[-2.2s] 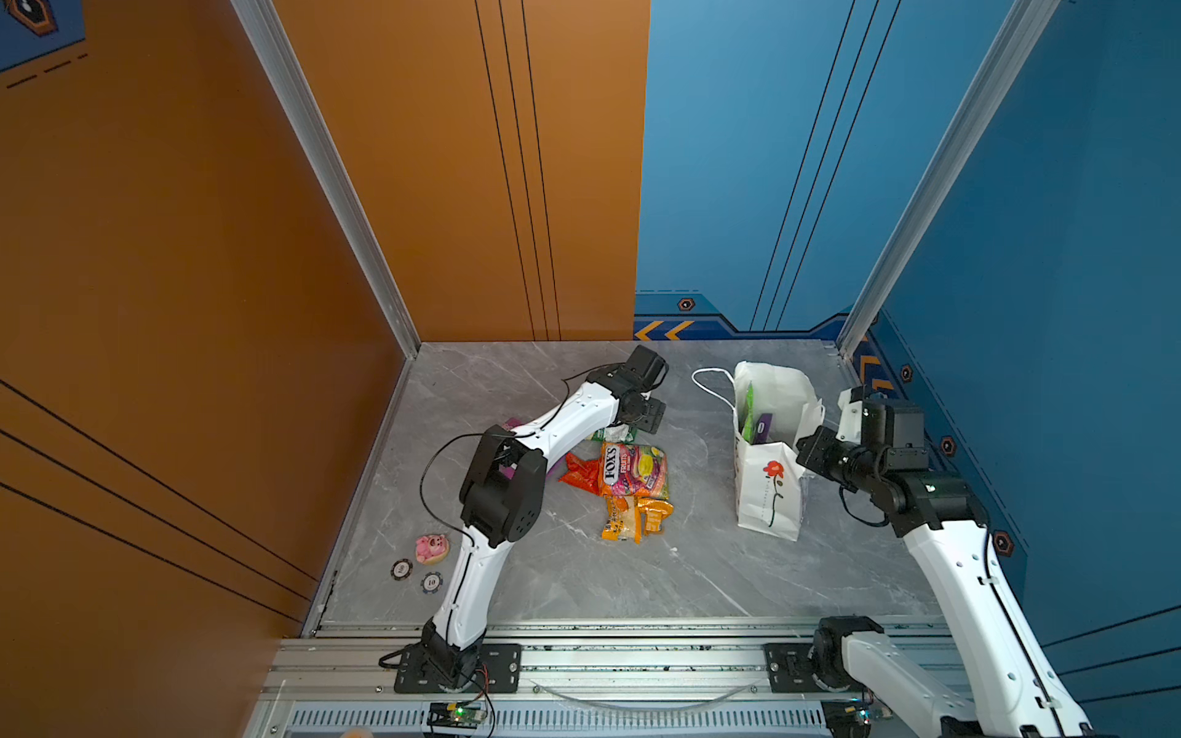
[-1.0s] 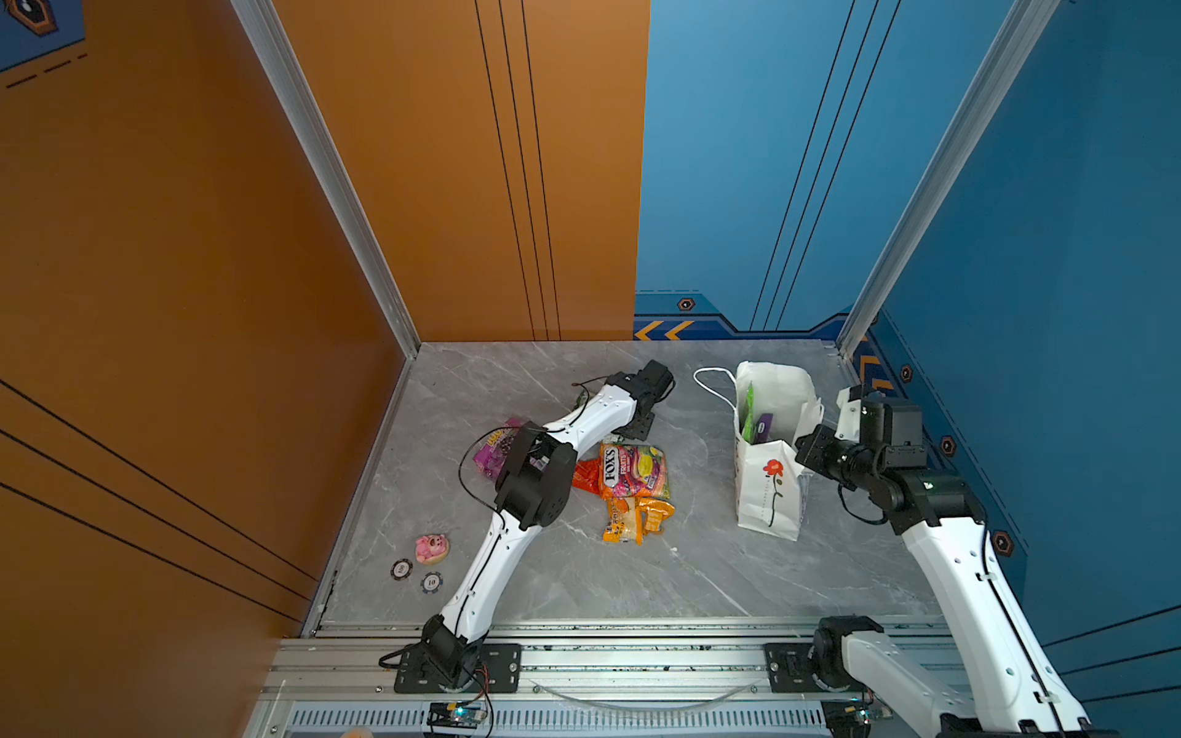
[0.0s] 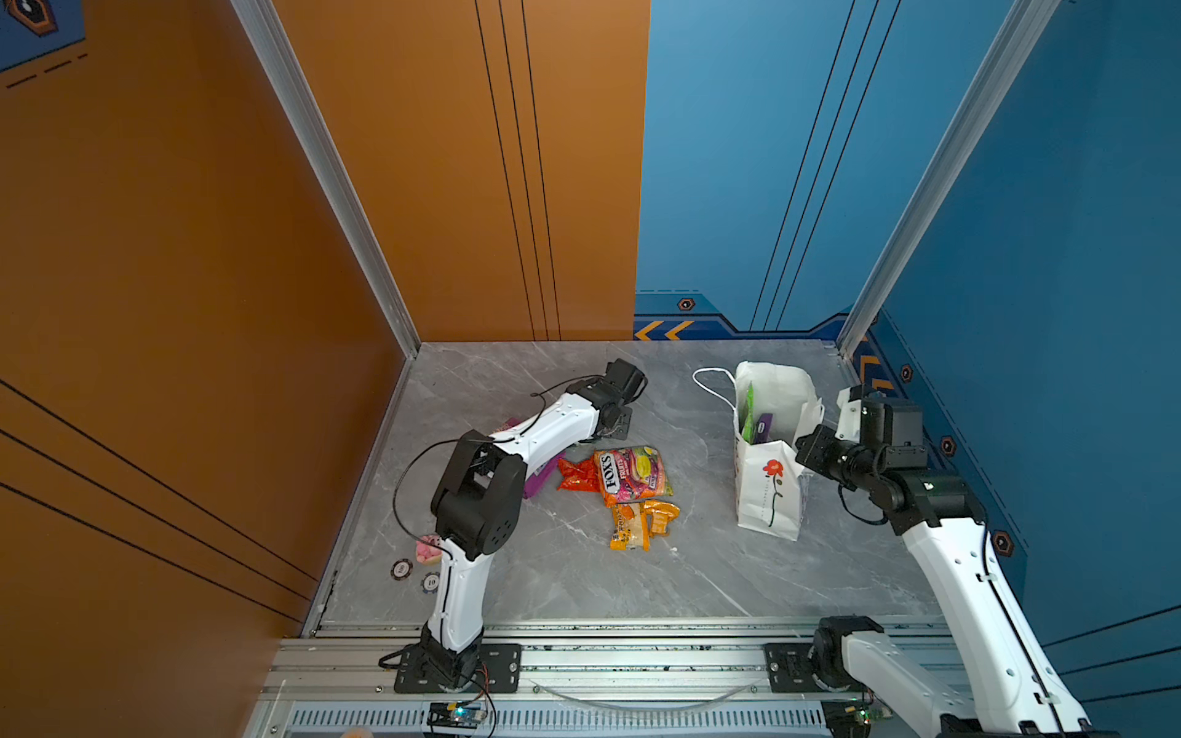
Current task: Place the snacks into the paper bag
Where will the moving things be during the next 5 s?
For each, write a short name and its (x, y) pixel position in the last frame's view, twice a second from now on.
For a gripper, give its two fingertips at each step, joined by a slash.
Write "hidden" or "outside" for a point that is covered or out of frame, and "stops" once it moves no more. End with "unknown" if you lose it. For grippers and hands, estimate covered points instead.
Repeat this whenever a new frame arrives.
green and yellow snack packet: (583, 448) (581, 445) (596, 443) (605, 439) (620, 423) (664, 354) (739, 340) (761, 390) (766, 418) (757, 427) (749, 436)
robot's left gripper: (603, 423)/(604, 423) (596, 408)/(597, 408) (606, 400)/(607, 400) (611, 397)/(611, 397) (621, 377)/(622, 377) (666, 293)/(667, 293) (750, 294)/(751, 294) (775, 355)/(776, 355) (778, 390)/(779, 390) (763, 397)/(764, 397) (766, 403)/(767, 403)
robot's right gripper: (798, 442)/(799, 443) (798, 442)/(799, 443) (798, 442)/(799, 443) (798, 442)/(799, 443) (796, 442)/(797, 442) (791, 442)/(792, 442) stops

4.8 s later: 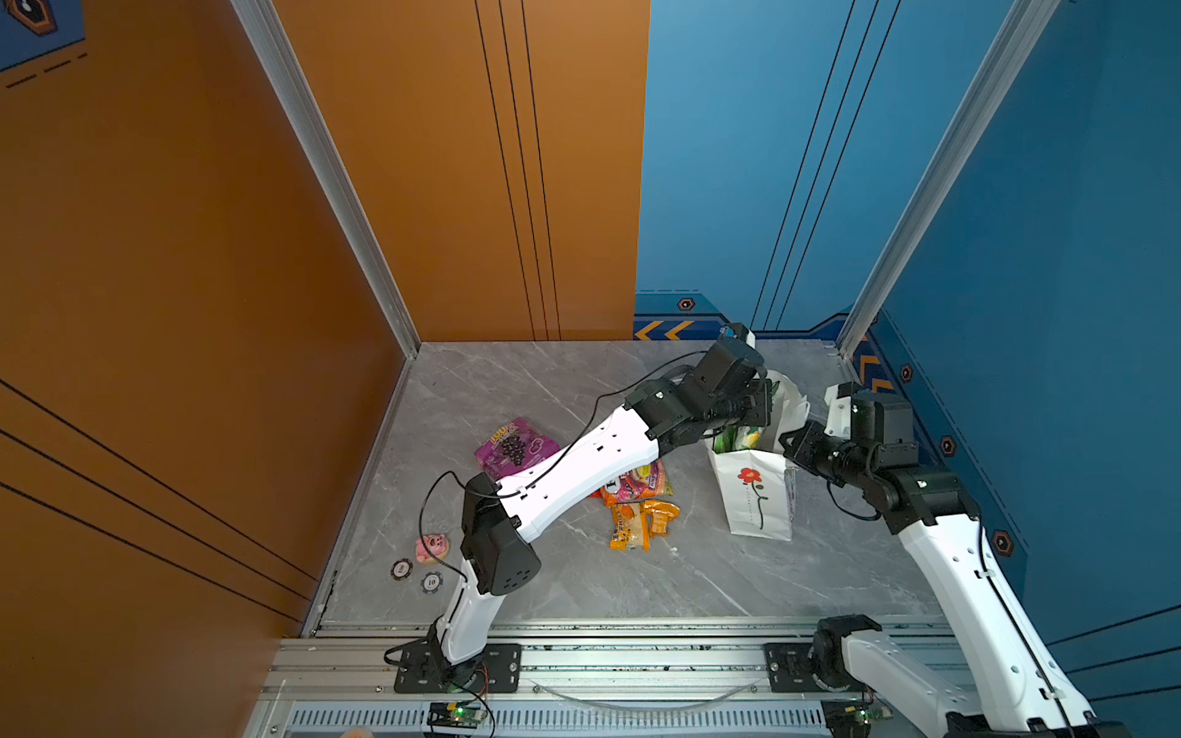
purple grape snack packet: (520, 458) (520, 458) (520, 458) (520, 458) (520, 458) (520, 458) (520, 458) (534, 468) (535, 470) (535, 470) (544, 477)
small red snack packet: (579, 482) (579, 482) (579, 482) (579, 482) (579, 482) (579, 482) (579, 482) (581, 495) (581, 498) (581, 498) (588, 505)
white paper bag with red flower: (755, 454) (757, 454) (755, 453) (733, 445) stops
robot's left gripper: (763, 396)/(764, 396) (762, 414)/(763, 414) (732, 390)/(761, 393) (626, 361)/(661, 362) (535, 387)/(568, 379) (455, 449)/(490, 428) (471, 455)/(496, 430) (494, 485)/(521, 464) (489, 491)/(522, 471) (492, 470)/(522, 447) (517, 470)/(525, 464)
robot's right gripper: (782, 438)/(783, 438) (784, 439)/(785, 440) (784, 439)/(785, 439) (751, 428)/(752, 428) (752, 436)/(752, 437) (765, 437)/(768, 439) stops

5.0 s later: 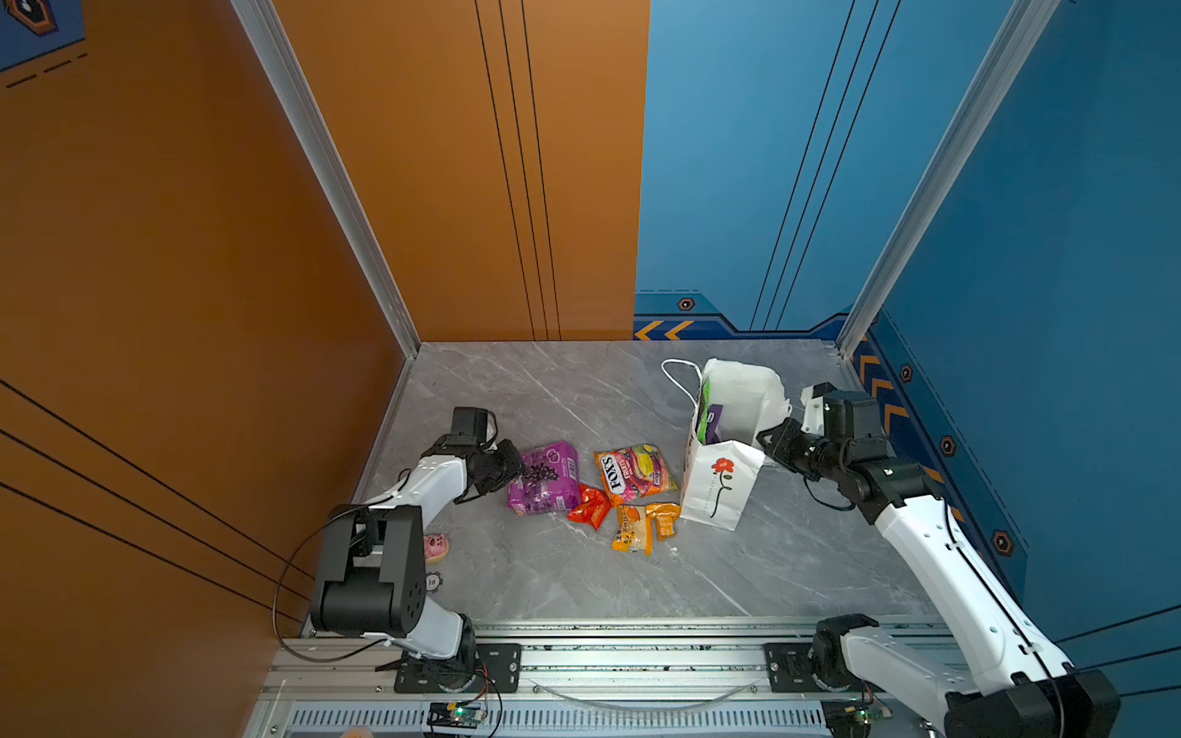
purple grape snack packet: (544, 478) (543, 485) (543, 487) (534, 467) (549, 425) (621, 376) (688, 356) (721, 376) (727, 404) (727, 419) (729, 428)
robot's left gripper: (517, 472)/(524, 466) (517, 478)/(517, 478) (515, 476)/(516, 475) (515, 453)/(515, 452) (535, 407)/(536, 406) (606, 342)/(607, 342) (682, 322)/(683, 322) (716, 349)/(717, 348) (719, 372)/(720, 372) (720, 375)/(721, 375) (717, 381)/(718, 381)

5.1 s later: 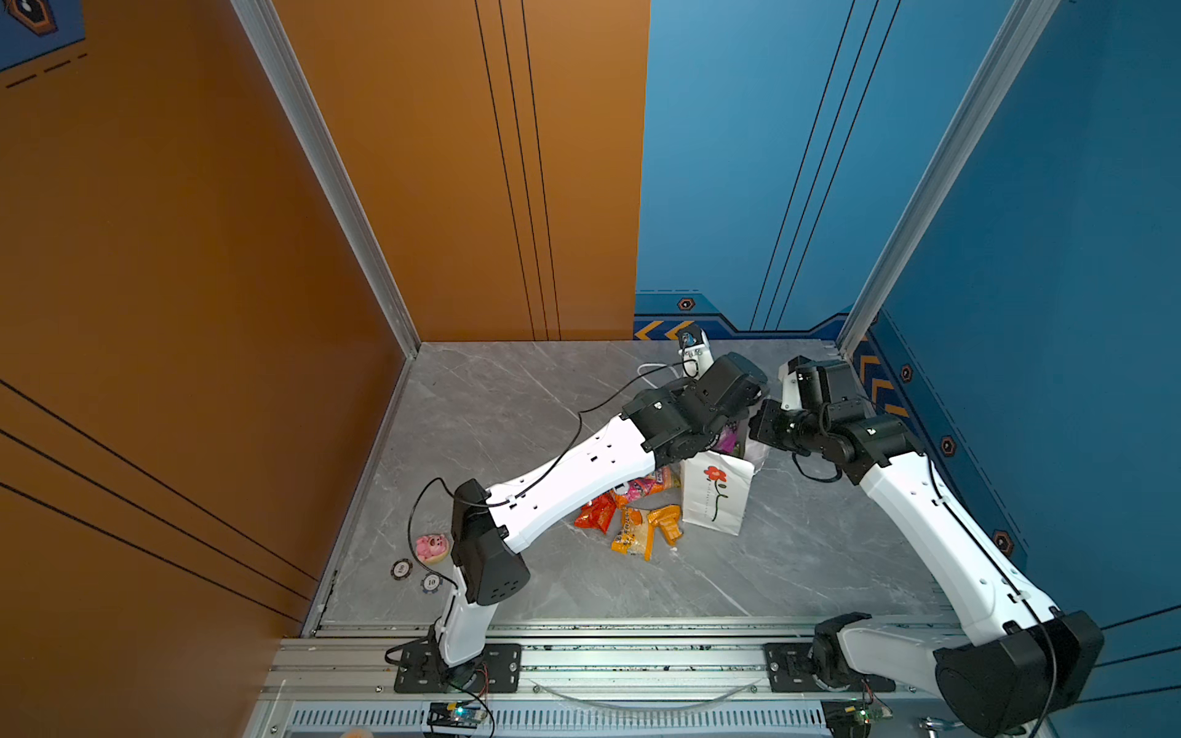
robot's left gripper: (718, 385)/(719, 385) (730, 392)/(730, 392) (742, 378)/(759, 377) (726, 368)/(749, 368) (618, 386)/(645, 387) (541, 436)/(570, 425) (573, 469)/(599, 456) (605, 480)/(629, 470) (601, 483)/(627, 472) (624, 478)/(631, 474) (620, 475)/(621, 474)

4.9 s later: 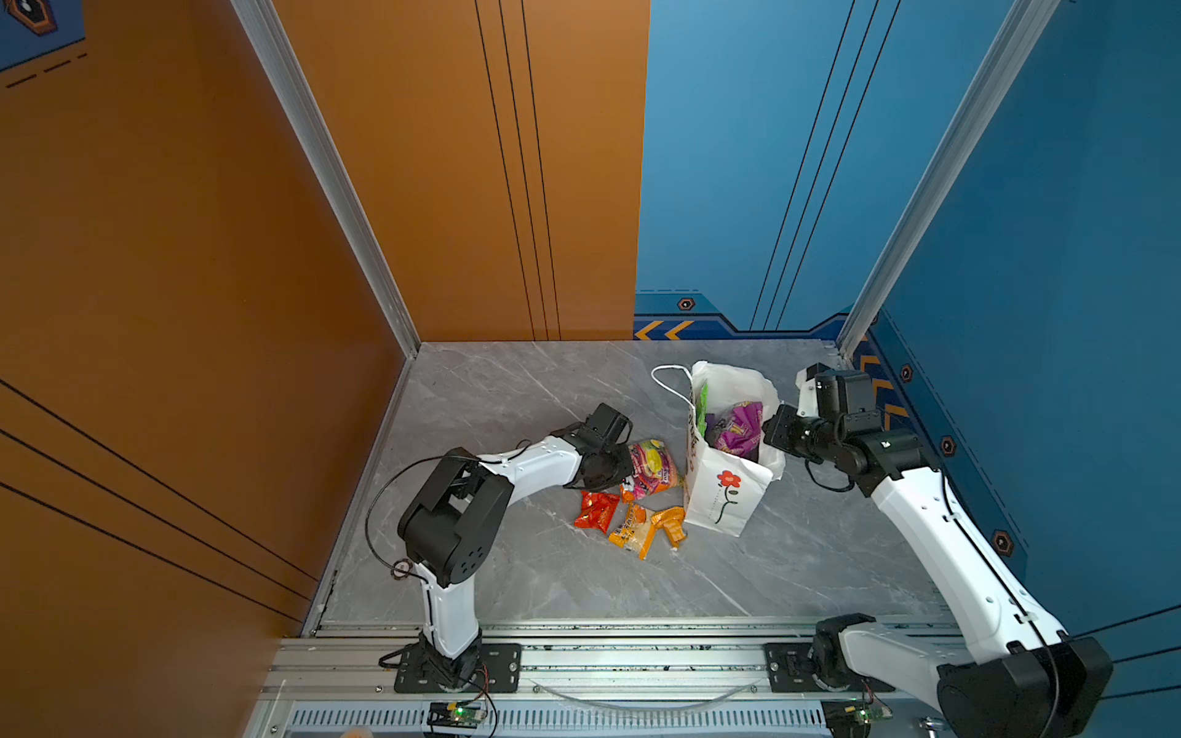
pink Fox's candy packet: (644, 467) (626, 461) (603, 452) (594, 432) (592, 384) (665, 376) (709, 381) (724, 395) (728, 410) (735, 418) (738, 422)
robot's left gripper: (624, 476)/(625, 475) (612, 461)/(613, 460) (592, 453)/(592, 453) (583, 438)/(584, 438) (580, 394)/(581, 394) (644, 369)/(645, 369) (691, 388)/(692, 388) (713, 391)/(714, 391) (720, 398)/(720, 398) (734, 406)/(735, 406) (737, 404)/(738, 404)

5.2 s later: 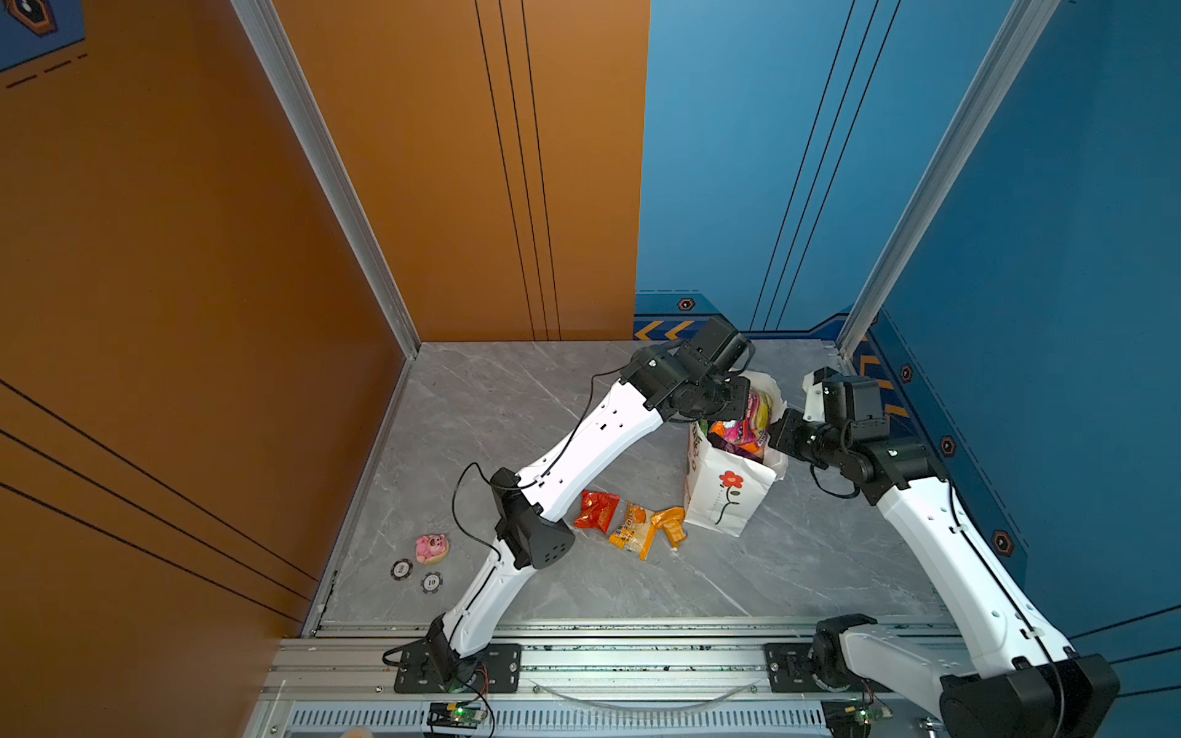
robot's left gripper: (736, 406)/(737, 406) (727, 398)/(728, 398) (708, 386)/(709, 387) (716, 388)/(717, 388) (734, 397)/(736, 397) (714, 389)/(741, 394) (708, 375)/(734, 382) (711, 385)/(736, 393) (727, 400)/(728, 400) (731, 391)/(732, 391) (710, 393)/(711, 393)

